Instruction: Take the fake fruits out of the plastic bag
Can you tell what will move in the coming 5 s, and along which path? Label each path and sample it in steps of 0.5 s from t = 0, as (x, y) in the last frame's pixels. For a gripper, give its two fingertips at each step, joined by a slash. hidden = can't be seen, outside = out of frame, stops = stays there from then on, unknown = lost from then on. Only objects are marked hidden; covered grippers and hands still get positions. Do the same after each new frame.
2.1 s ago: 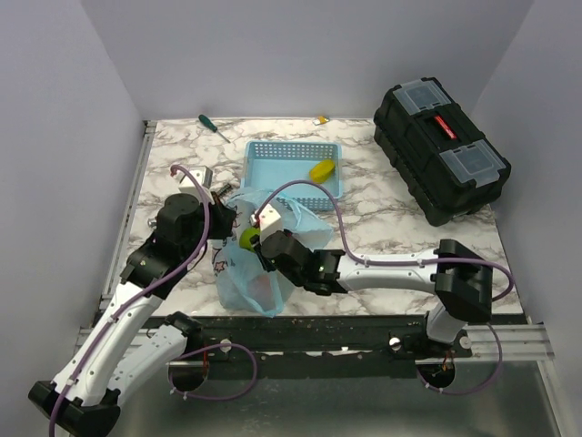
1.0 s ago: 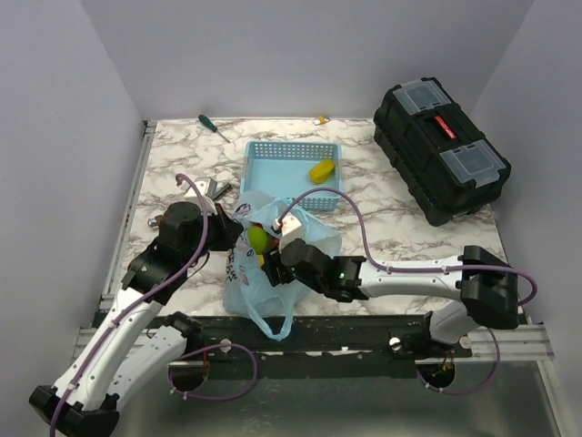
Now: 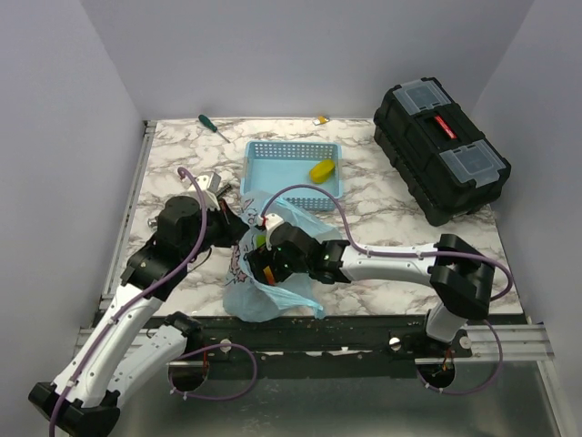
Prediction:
red apple: hidden hidden hidden hidden (276, 278) (276, 267) (288, 247) (315, 191) (318, 165) (313, 168) (315, 175)
robot's left gripper: (250, 222)/(250, 222) (249, 240)/(249, 240) (246, 247)/(246, 247) stops
robot's right gripper: (251, 282)/(272, 265) (250, 284)/(271, 267) (250, 283)/(271, 268) (256, 279)/(272, 268) (260, 268)/(277, 259) (257, 254)/(275, 245) (267, 228)/(286, 221) (304, 169)/(324, 169) (304, 151)/(322, 154) (305, 163)/(322, 164) (306, 173)/(326, 172)

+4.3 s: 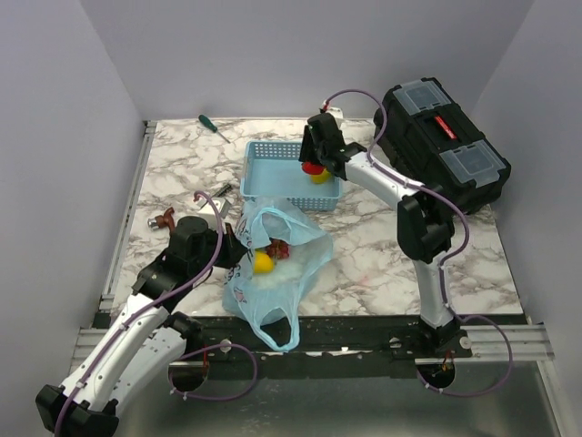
red apple: (313, 166) (314, 172) (316, 178) (318, 185) stops
robot's right gripper: (303, 155)/(321, 157) (307, 172)/(324, 171) (305, 175)/(330, 174) (320, 208)/(346, 208) (283, 260)/(302, 249) (257, 265)/(266, 261) (250, 263)/(268, 256) (247, 268)/(267, 258) (255, 264)/(260, 261) (257, 261)/(268, 255) (237, 264)/(258, 250)

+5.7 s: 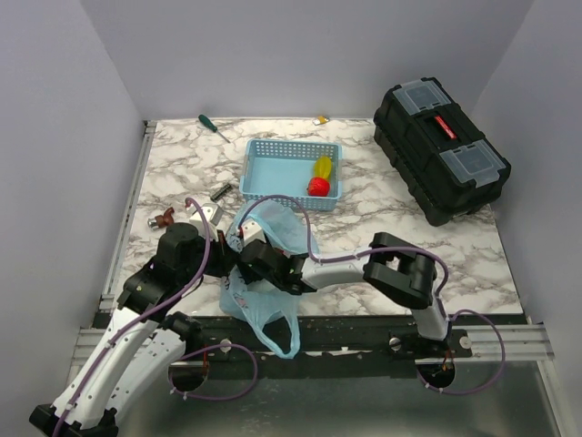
yellow mango: hidden (256, 250) (253, 240) (282, 194) (303, 162) (306, 177) (305, 184) stops
robot's right gripper: (241, 267)/(256, 256) (256, 267)/(271, 258) (252, 259)/(268, 248) (268, 228)/(286, 220) (298, 167)/(316, 168) (295, 174)/(311, 175) (295, 183)/(319, 183) (308, 198)/(334, 198) (285, 256)/(309, 246) (259, 278)/(274, 271) (261, 249)/(279, 248)

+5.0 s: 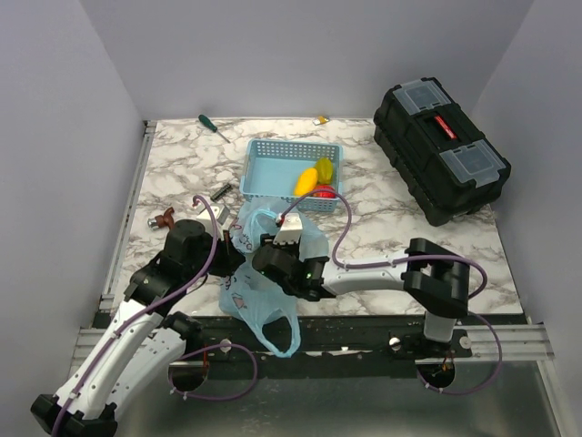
yellow mango: (306, 182) (306, 182) (306, 182) (306, 182) (306, 182) (306, 182) (306, 182) (306, 182) (305, 182) (301, 185) (278, 183)
bunch of red grapes: hidden hidden hidden hidden (265, 255) (261, 265) (280, 250) (312, 192) (317, 163) (307, 178) (301, 185)
robot's right gripper: (261, 249)/(279, 248) (265, 246)/(289, 246) (263, 243)/(283, 241) (265, 240)/(274, 238) (263, 252)/(270, 250) (258, 271)/(263, 268) (281, 256)/(285, 252) (308, 198)/(314, 197) (313, 162)/(318, 163) (301, 177)/(307, 178) (301, 176)/(319, 179)

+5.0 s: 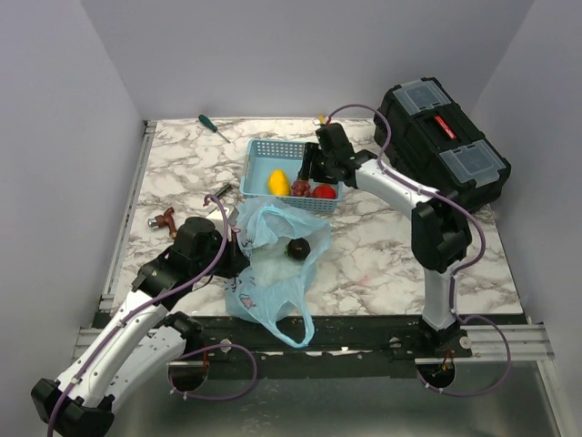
dark purple mangosteen: (297, 249) (297, 249) (297, 249) hidden hidden hidden hidden hidden (286, 247) (293, 207) (309, 151)
robot's right gripper: (300, 177)/(317, 179) (326, 197)/(347, 200) (330, 238)/(346, 237) (263, 265)/(282, 255) (274, 249)/(298, 240) (283, 252)/(308, 241) (285, 255)/(307, 245) (284, 253)/(303, 244) (278, 264)/(296, 252) (286, 205)/(307, 197) (299, 155)/(319, 156)

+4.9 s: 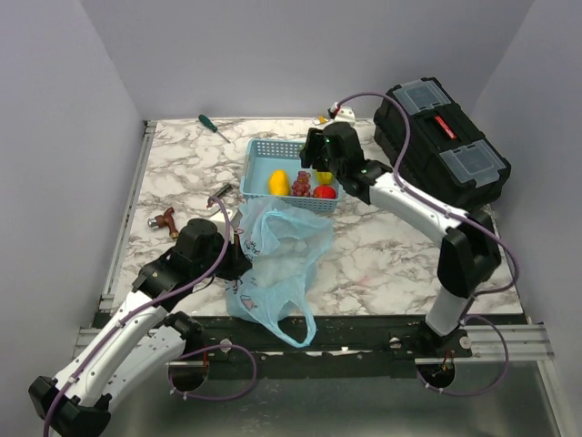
green fruit: hidden hidden hidden hidden hidden hidden hidden (255, 237) hidden (270, 229) (311, 218)
robot's right gripper: (302, 155)/(322, 156) (292, 162)/(312, 163) (296, 173)/(320, 173) (318, 199)/(344, 199) (300, 243)/(321, 236) (258, 258)/(270, 252) (245, 243)/(261, 240) (232, 234)/(254, 232) (228, 237)/(250, 235) (254, 233)/(276, 231) (312, 216)/(336, 220)

